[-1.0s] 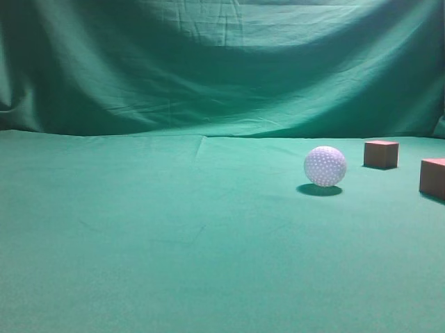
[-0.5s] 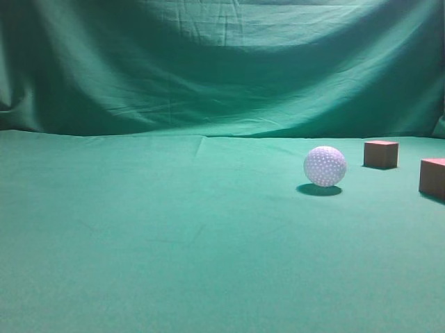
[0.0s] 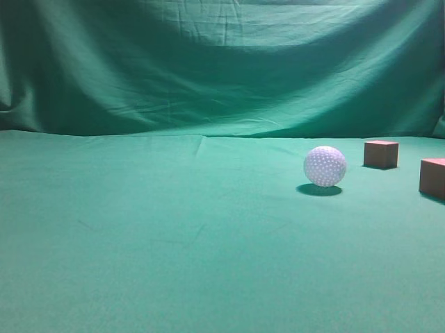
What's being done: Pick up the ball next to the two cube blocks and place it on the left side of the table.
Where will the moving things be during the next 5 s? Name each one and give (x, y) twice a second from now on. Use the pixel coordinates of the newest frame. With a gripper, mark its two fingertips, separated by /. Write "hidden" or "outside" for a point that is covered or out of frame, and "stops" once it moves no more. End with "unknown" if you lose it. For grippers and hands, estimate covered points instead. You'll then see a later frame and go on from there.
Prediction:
white dimpled ball: (325, 166) (325, 166) (325, 166) (325, 166) (322, 161) (316, 150) (311, 140) (190, 140) (60, 141) (19, 149) (20, 151)
robot's right gripper: outside outside outside (397, 34)/(397, 34) (311, 107)/(321, 110) (296, 164)/(330, 166) (288, 150)/(307, 152) (89, 42)/(112, 51) outside/(25, 121) outside/(34, 146) outside

